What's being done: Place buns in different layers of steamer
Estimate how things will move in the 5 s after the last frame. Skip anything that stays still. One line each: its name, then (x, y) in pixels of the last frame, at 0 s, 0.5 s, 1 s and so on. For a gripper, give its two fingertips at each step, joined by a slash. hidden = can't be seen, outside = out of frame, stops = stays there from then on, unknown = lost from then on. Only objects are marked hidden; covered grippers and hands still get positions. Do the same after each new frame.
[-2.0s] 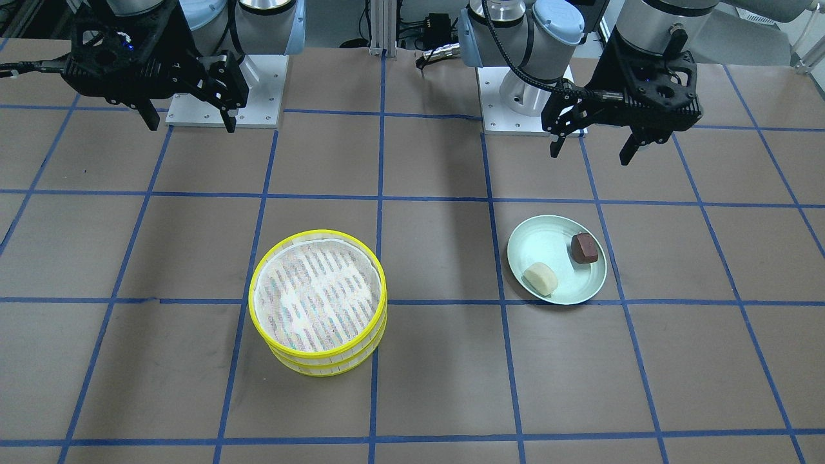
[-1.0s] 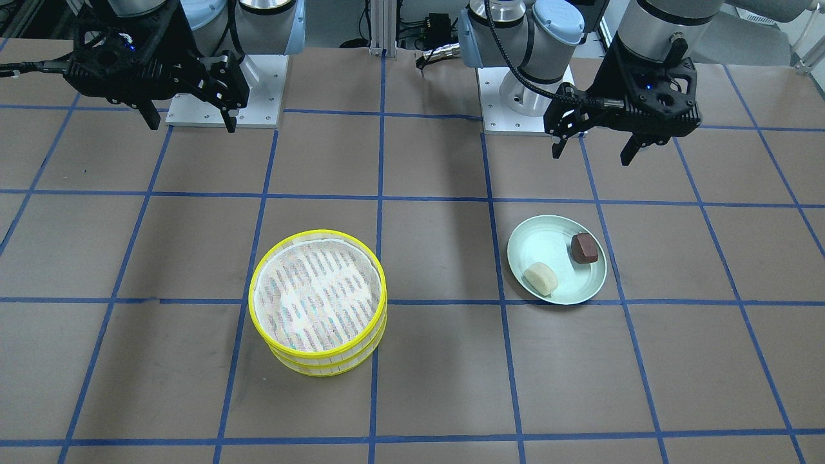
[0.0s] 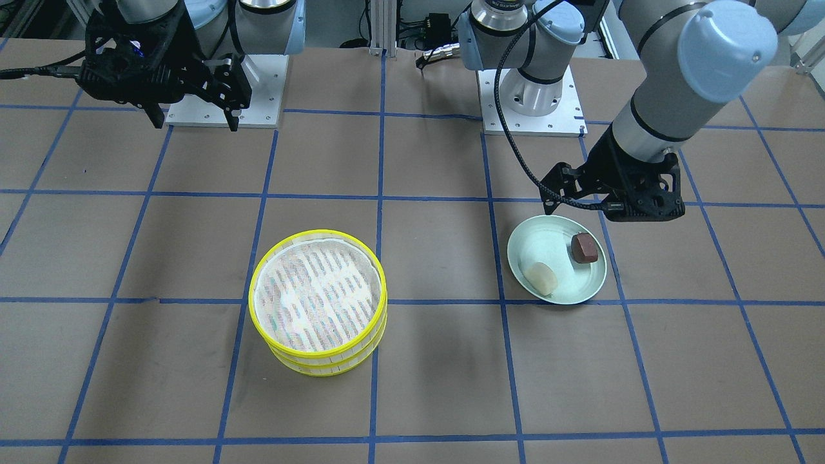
yellow-rimmed steamer layer: (318, 298) (318, 298) (318, 298) (318, 298) (317, 297) (316, 296) (302, 287) (282, 274) (256, 265) (230, 257) (208, 250)
white bun: (541, 277) (541, 277) (541, 277) (543, 278) (549, 283) (555, 287) (536, 288) (505, 286) (444, 287) (381, 289) (332, 290)
robot's left gripper: (602, 209)/(549, 209) (583, 237)/(537, 244) (571, 253)/(529, 262) (562, 265)/(523, 274) (555, 273)/(527, 279) (551, 280)/(545, 282) (554, 280)/(549, 281) (511, 280)/(508, 281) (435, 290)/(432, 291) (362, 295)/(358, 296) (331, 288)/(326, 289)
robot's right gripper: (232, 129)/(163, 126) (237, 137)/(170, 135) (260, 247)/(202, 247) (263, 284)/(225, 284) (253, 288)/(240, 288) (253, 289)/(241, 289) (250, 288)/(245, 288) (216, 263)/(211, 263) (138, 244)/(134, 243) stops

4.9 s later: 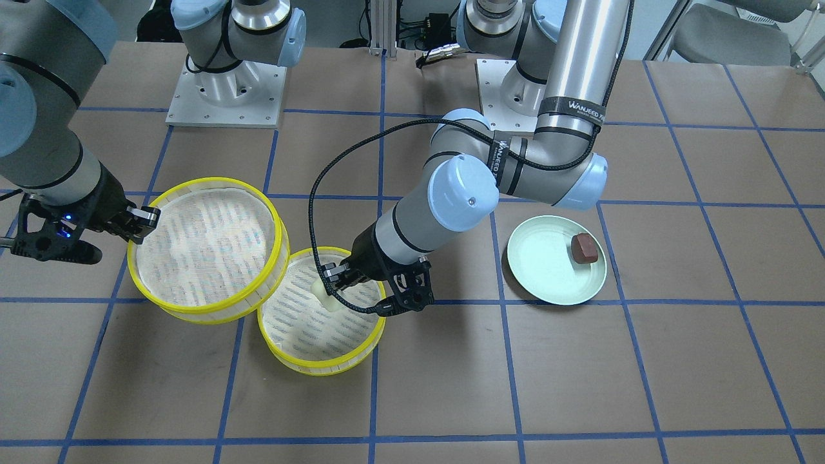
yellow-rimmed steamer layer: (208, 250) (208, 251) (225, 259) (255, 271) (285, 283) (306, 290) (318, 294) stops
white bun: (329, 290) (349, 288) hidden hidden hidden hidden hidden hidden hidden hidden hidden
robot's left gripper: (333, 289)/(329, 290) (349, 279)/(310, 288) (354, 276)/(309, 286) (396, 287)/(350, 297) (513, 269)/(465, 274) (593, 245)/(544, 246) (589, 230)/(548, 233) (588, 236)/(548, 239) (596, 241)/(556, 244) (596, 247)/(560, 250) (585, 254)/(578, 255)
robot's right gripper: (137, 238)/(132, 238) (137, 240)/(132, 239) (138, 240)/(134, 239) (148, 249)/(143, 249) (220, 267)/(215, 266) (255, 277)/(251, 276) (251, 279)/(247, 278) (249, 280)/(245, 279) (256, 281)/(240, 278) (269, 229)/(210, 224) (250, 129)/(179, 124)

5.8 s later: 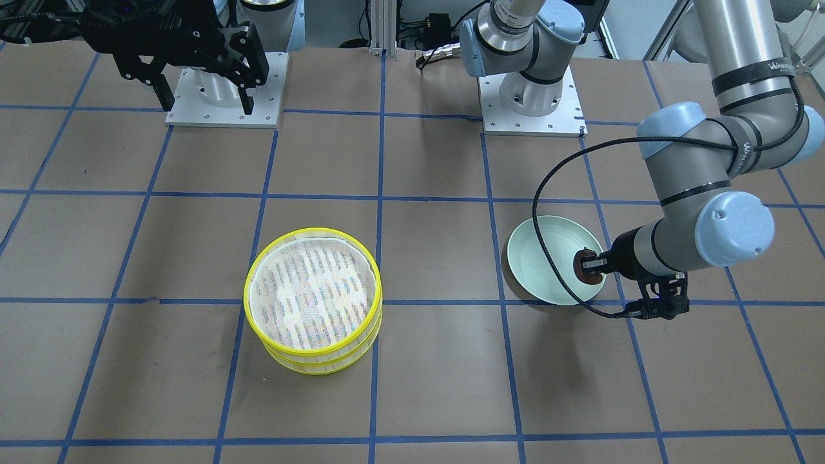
brown bun: (586, 266) (523, 267) (451, 268) (382, 271) (319, 275) (329, 296) (331, 302) (332, 306) stops
robot's left gripper: (591, 267)/(587, 267) (539, 269)/(536, 270) (442, 265)/(439, 266) (357, 264)/(354, 265) (326, 274)/(321, 274) (347, 269)/(306, 277) (419, 280)/(369, 284) (546, 236)/(489, 235) (609, 165)/(546, 165) (615, 142)/(550, 142) (598, 141)/(534, 138)

